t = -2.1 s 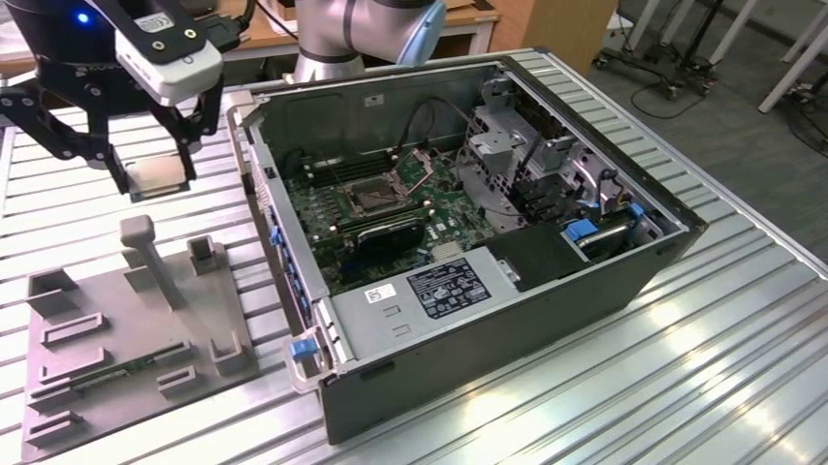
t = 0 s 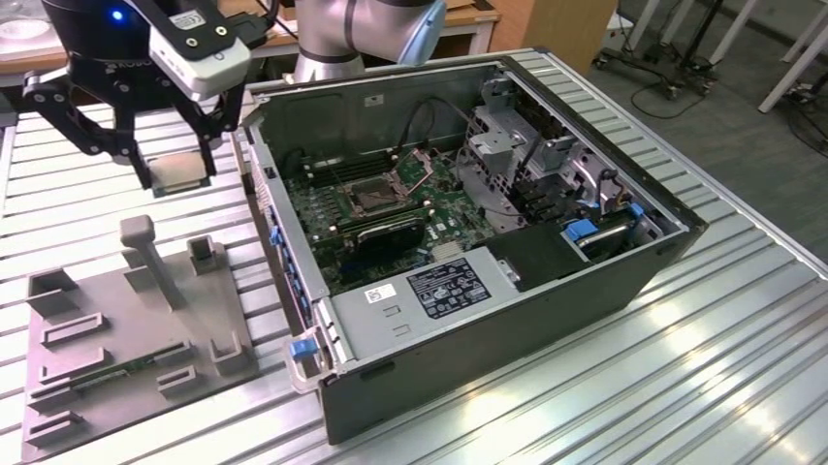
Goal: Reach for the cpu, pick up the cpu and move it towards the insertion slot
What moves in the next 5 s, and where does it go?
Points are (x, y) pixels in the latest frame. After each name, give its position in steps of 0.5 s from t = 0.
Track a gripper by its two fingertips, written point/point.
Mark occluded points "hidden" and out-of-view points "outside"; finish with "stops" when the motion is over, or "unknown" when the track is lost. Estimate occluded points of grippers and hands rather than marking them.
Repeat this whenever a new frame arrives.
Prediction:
square silver CPU: (179, 173) (184, 172) (190, 171) (196, 169) (202, 168) (209, 167) (216, 165) (223, 164) (230, 163) (237, 162) (244, 161)
black two-finger gripper: (147, 186)/(212, 174) (153, 185)/(218, 173) (159, 184)/(223, 172) (165, 182)/(229, 171) (171, 181)/(234, 169) (178, 180)/(241, 168) (186, 178)/(248, 167) (194, 177)/(255, 165) (202, 176)/(261, 164) (209, 174)/(268, 163) (216, 172)/(274, 162)

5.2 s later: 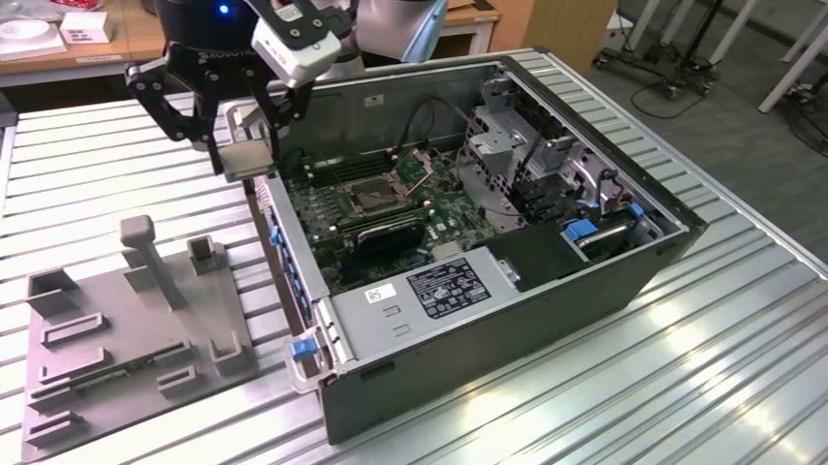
square silver CPU: (247, 160) (254, 159) (261, 157) (269, 156) (276, 154) (283, 153) (289, 152) (296, 150) (302, 149) (306, 149) (308, 149)
black two-finger gripper: (219, 172)/(277, 161) (226, 170)/(284, 160) (234, 169)/(291, 158) (241, 167)/(297, 156) (249, 166)/(304, 155) (256, 165)/(311, 154) (264, 164)/(317, 153) (271, 163)/(323, 152) (277, 162)/(328, 151) (282, 162)/(332, 150) (284, 161)/(334, 150)

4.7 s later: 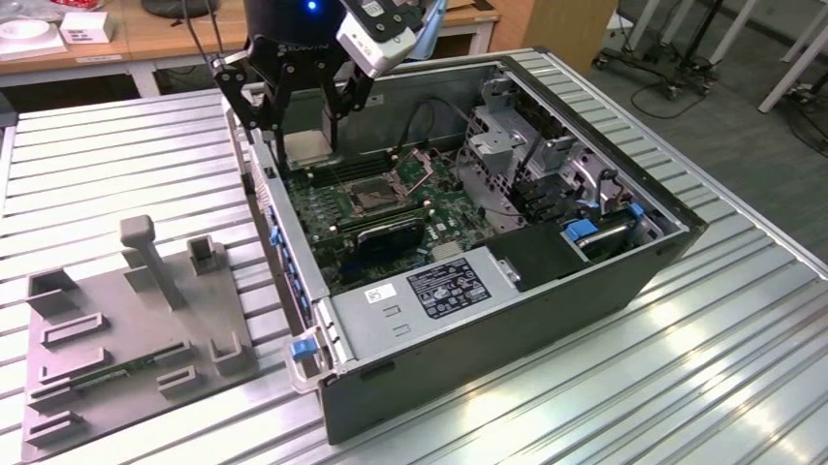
square silver CPU: (308, 149) (309, 149) (310, 149) (310, 149) (312, 149) (314, 149) (317, 149) (319, 149) (320, 148) stops
black two-finger gripper: (283, 161)/(334, 150) (284, 161)/(335, 150) (285, 161)/(336, 150) (286, 161)/(338, 150) (288, 161)/(339, 150) (290, 161)/(340, 150) (293, 161)/(343, 150) (294, 160)/(345, 149) (295, 160)/(346, 149) stops

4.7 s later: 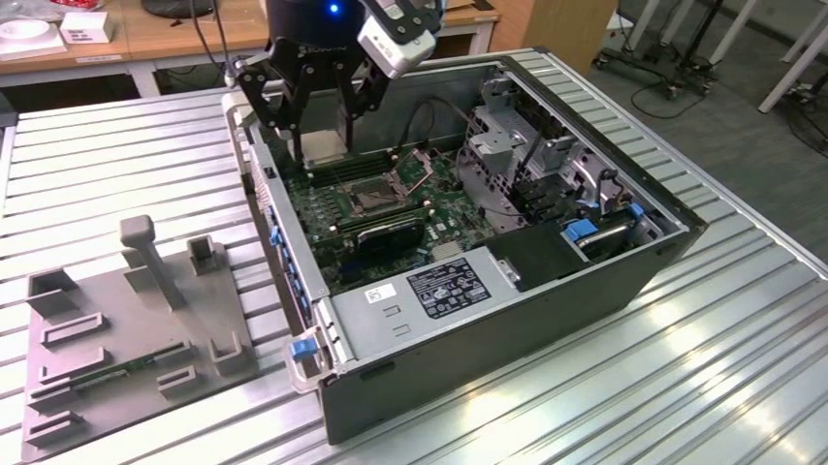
square silver CPU: (323, 147) (327, 147) (331, 147) (335, 147) (338, 147) (340, 147) (342, 147) stops
black two-finger gripper: (299, 160)/(349, 149) (303, 159)/(353, 149) (308, 159)/(356, 149) (312, 159)/(360, 149) (315, 159)/(363, 148) (317, 159)/(365, 147) (318, 159)/(366, 147) stops

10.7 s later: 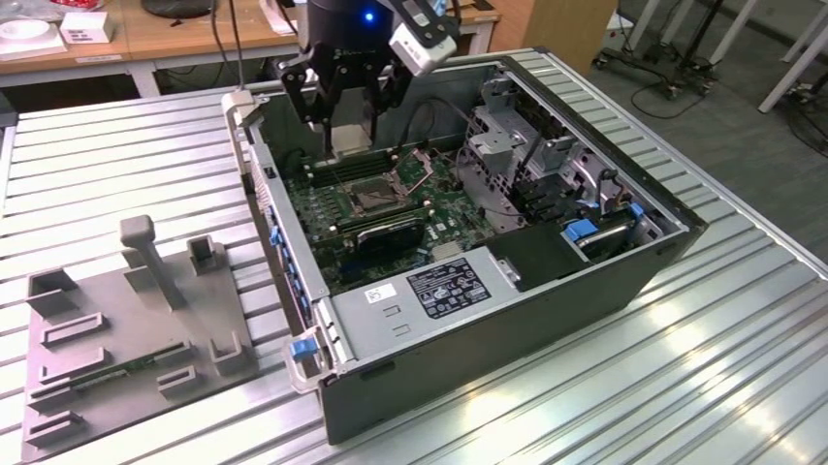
square silver CPU: (351, 139) (352, 138) (354, 137) (355, 135) (357, 134) (358, 133) (359, 132) (360, 131) stops
black two-finger gripper: (329, 151)/(374, 139) (330, 149)/(375, 138) (332, 148)/(376, 137) (334, 146)/(377, 135) (336, 144)/(379, 134) (337, 143)/(380, 133) (339, 142)/(381, 132) (340, 141)/(382, 132) stops

